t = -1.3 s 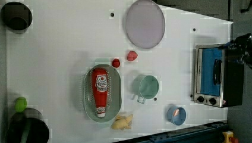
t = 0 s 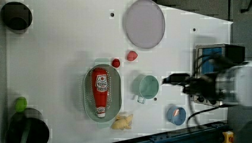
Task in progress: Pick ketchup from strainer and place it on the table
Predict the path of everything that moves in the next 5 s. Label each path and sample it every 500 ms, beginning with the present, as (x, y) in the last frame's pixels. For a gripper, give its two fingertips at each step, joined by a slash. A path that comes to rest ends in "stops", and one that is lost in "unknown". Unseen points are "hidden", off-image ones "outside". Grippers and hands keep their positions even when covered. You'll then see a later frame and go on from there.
red ketchup bottle: (100, 91) (100, 91) (100, 91) (100, 91) (100, 91) (99, 88) (108, 88) (120, 85) (153, 63) (184, 56) (197, 57)
black robot gripper: (162, 82)/(182, 84) (134, 88)/(156, 89) (114, 95)/(134, 95) (95, 100)/(114, 100) (91, 93)/(109, 93) (93, 83)/(106, 84) (101, 82)/(115, 84) (113, 79)/(128, 81) (146, 55)/(161, 57) (178, 48)/(191, 50) (193, 50)/(204, 52)

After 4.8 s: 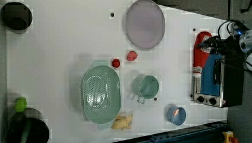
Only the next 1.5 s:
red ketchup bottle: (202, 53) (190, 63) (178, 67) (166, 71)
black robot gripper: (196, 46)/(208, 48) (187, 57)/(197, 59) (176, 61)/(186, 63) (165, 65)/(174, 67)

